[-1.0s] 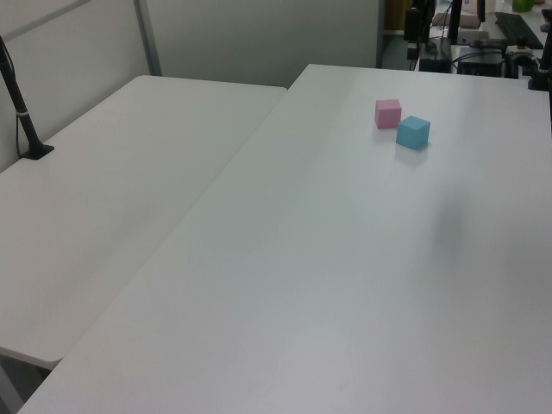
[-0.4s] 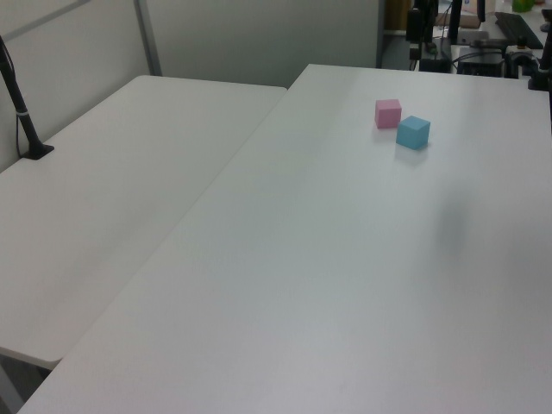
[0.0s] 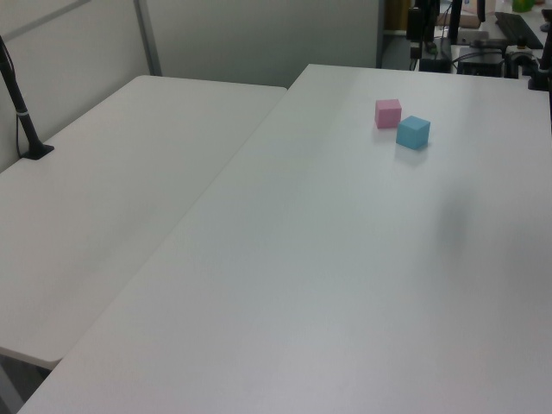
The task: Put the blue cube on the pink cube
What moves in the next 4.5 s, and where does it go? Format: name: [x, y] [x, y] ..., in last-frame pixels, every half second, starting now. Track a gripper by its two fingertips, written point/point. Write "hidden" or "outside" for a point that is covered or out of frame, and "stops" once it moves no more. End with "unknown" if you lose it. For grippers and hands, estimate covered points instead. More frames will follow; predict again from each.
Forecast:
blue cube: [413, 133] [413, 133] [413, 133] [413, 133] [411, 127] [402, 98] [394, 94] stops
gripper: [428, 42]/[417, 58] [439, 44]/[422, 59] [435, 84]/[416, 98] [429, 113]/[410, 127] [424, 127]/[409, 139] [411, 95]/[403, 104] [399, 90]/[397, 100] [397, 86]/[395, 97] [398, 78]/[395, 96] [397, 43]/[391, 59]

